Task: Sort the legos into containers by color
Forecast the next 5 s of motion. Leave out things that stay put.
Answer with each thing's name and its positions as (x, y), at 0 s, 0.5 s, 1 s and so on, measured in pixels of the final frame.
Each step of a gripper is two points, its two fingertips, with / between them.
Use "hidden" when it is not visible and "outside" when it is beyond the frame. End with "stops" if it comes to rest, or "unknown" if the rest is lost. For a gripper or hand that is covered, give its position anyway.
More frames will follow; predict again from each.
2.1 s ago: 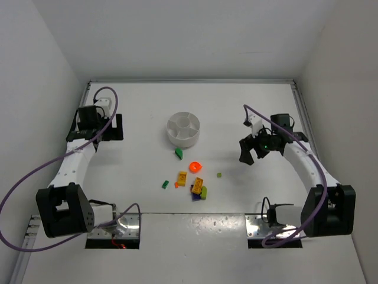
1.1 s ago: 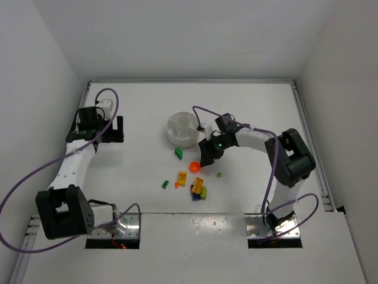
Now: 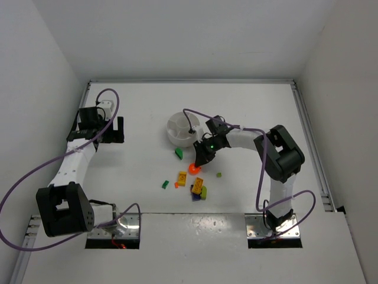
round orange lego: (194, 169) (197, 152) (195, 116) (192, 109) (184, 121) stops
robot's right gripper: (196, 166)/(196, 166) (201, 153)/(201, 153) (198, 112)/(199, 112) (195, 105)/(195, 104) (187, 117)/(188, 117) (184, 122)/(190, 114) (187, 142)/(188, 138) (183, 198)/(183, 191) (183, 207)/(183, 197) (176, 196)/(178, 186) (172, 189)/(175, 181)

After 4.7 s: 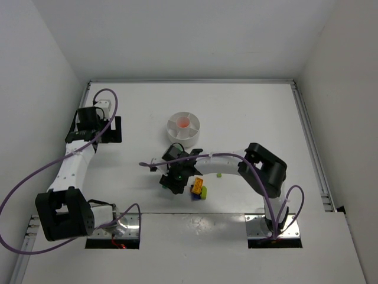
robot's left gripper: (98, 135)/(120, 136) (98, 135)/(119, 136) (98, 135)/(119, 136) (98, 135)/(119, 136) (98, 135)/(119, 136) (98, 135)/(119, 136) (99, 135)/(120, 136) (100, 135)/(121, 136) (101, 135)/(122, 136) (103, 133)/(123, 134) (108, 131)/(128, 134)
robot's right gripper: (175, 192)/(178, 183) (171, 187)/(174, 180) (168, 182)/(173, 174) (168, 179)/(172, 172) (168, 176)/(169, 174) (179, 179)/(180, 178) (179, 138)/(179, 137) (185, 120)/(185, 120) (183, 125)/(188, 121) (191, 141)/(194, 138) (201, 193)/(201, 190)

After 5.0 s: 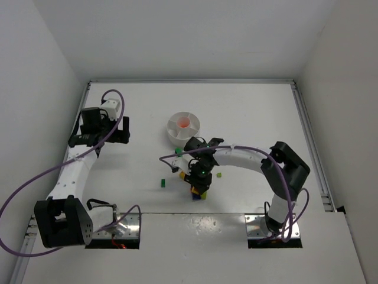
long yellow lego brick: (197, 185) hidden hidden hidden (201, 167) (201, 167) hidden hidden hidden hidden hidden
dark purple lego brick: (196, 193) hidden hidden (181, 188) stops
robot's left gripper: (109, 131)/(129, 134) (108, 131)/(129, 134) (107, 131)/(128, 135) (128, 134)/(145, 143) (172, 151)/(179, 164) (195, 165)/(198, 174) (201, 172)/(203, 183) (203, 173)/(206, 186) (204, 175)/(206, 187) (207, 176)/(209, 185) (208, 175)/(210, 185)
robot's right gripper: (200, 194)/(201, 190) (190, 199)/(190, 193) (197, 187)/(199, 180) (206, 170)/(210, 163) (224, 156)/(234, 150) (237, 147)/(249, 145) stops

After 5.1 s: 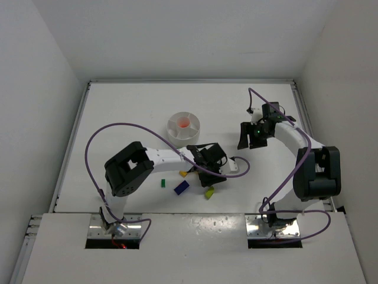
robot's left gripper: (208, 175)/(210, 186) (207, 175)/(210, 185) (207, 176)/(209, 184) (206, 174)/(208, 184) (205, 175)/(207, 183) (205, 179)/(206, 181) (200, 171)/(200, 174) (192, 110)/(194, 112) (184, 111)/(187, 113) (184, 116)/(186, 118) (182, 115)/(188, 119)
robot's right gripper: (239, 148)/(249, 148) (238, 148)/(249, 148) (238, 148)/(249, 148) (238, 148)/(248, 148) (238, 148)/(248, 148) (238, 148)/(248, 148) (238, 148)/(248, 148) (237, 149)/(248, 148) (237, 149)/(247, 149) (236, 151)/(246, 151) (229, 152)/(238, 150)

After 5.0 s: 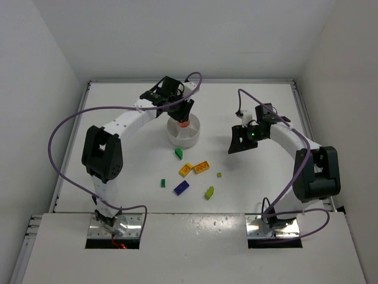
dark purple lego brick: (181, 188) (181, 188) (181, 188) (181, 188) hidden hidden hidden (194, 178) (195, 172) (207, 168) (218, 157)
robot's left gripper: (182, 115)/(188, 119) (178, 113)/(184, 117) (138, 95)/(150, 98) (126, 109)/(137, 109) (119, 112)/(129, 111) (119, 114)/(130, 114) (124, 117)/(135, 118) (142, 128)/(152, 133) (142, 134)/(152, 138) (158, 144)/(166, 153) (155, 141)/(164, 150)
robot's right gripper: (229, 152)/(238, 150) (222, 157)/(230, 153) (195, 172)/(197, 160) (189, 189)/(182, 177) (185, 194)/(176, 184) (182, 191)/(178, 187) (188, 187)/(185, 182) (192, 183)/(192, 178) (192, 175)/(191, 174) (202, 162)/(202, 163) (216, 154)/(219, 153)

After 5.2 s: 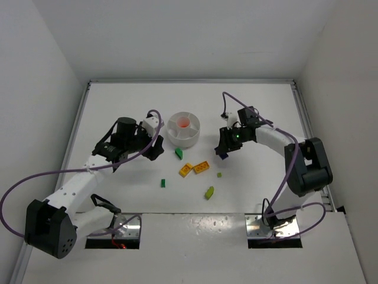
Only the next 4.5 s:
round orange lego: (184, 124) (184, 124) (184, 124) (184, 124) (184, 124) (184, 124) (184, 124) (184, 124) (184, 124) (190, 127)
round white divided container: (183, 130) (183, 130) (183, 130) (183, 130) (183, 130) (183, 130) (183, 130) (183, 130) (184, 130) (191, 133)
robot's left gripper: (154, 141)/(164, 150) (154, 141)/(164, 150) (154, 140)/(164, 149) (154, 140)/(164, 149) (153, 140)/(164, 149) (149, 138)/(163, 148) (141, 133)/(158, 140) (140, 135)/(157, 142) (142, 135)/(160, 143) (146, 145)/(161, 152)
robot's right gripper: (217, 153)/(221, 152) (216, 151)/(225, 149) (227, 152)/(235, 149) (229, 157)/(236, 154) (231, 154)/(233, 153) (210, 118)/(212, 116) (181, 115)/(183, 114) (181, 118)/(183, 116) (184, 124)/(187, 122) (188, 131)/(193, 127)

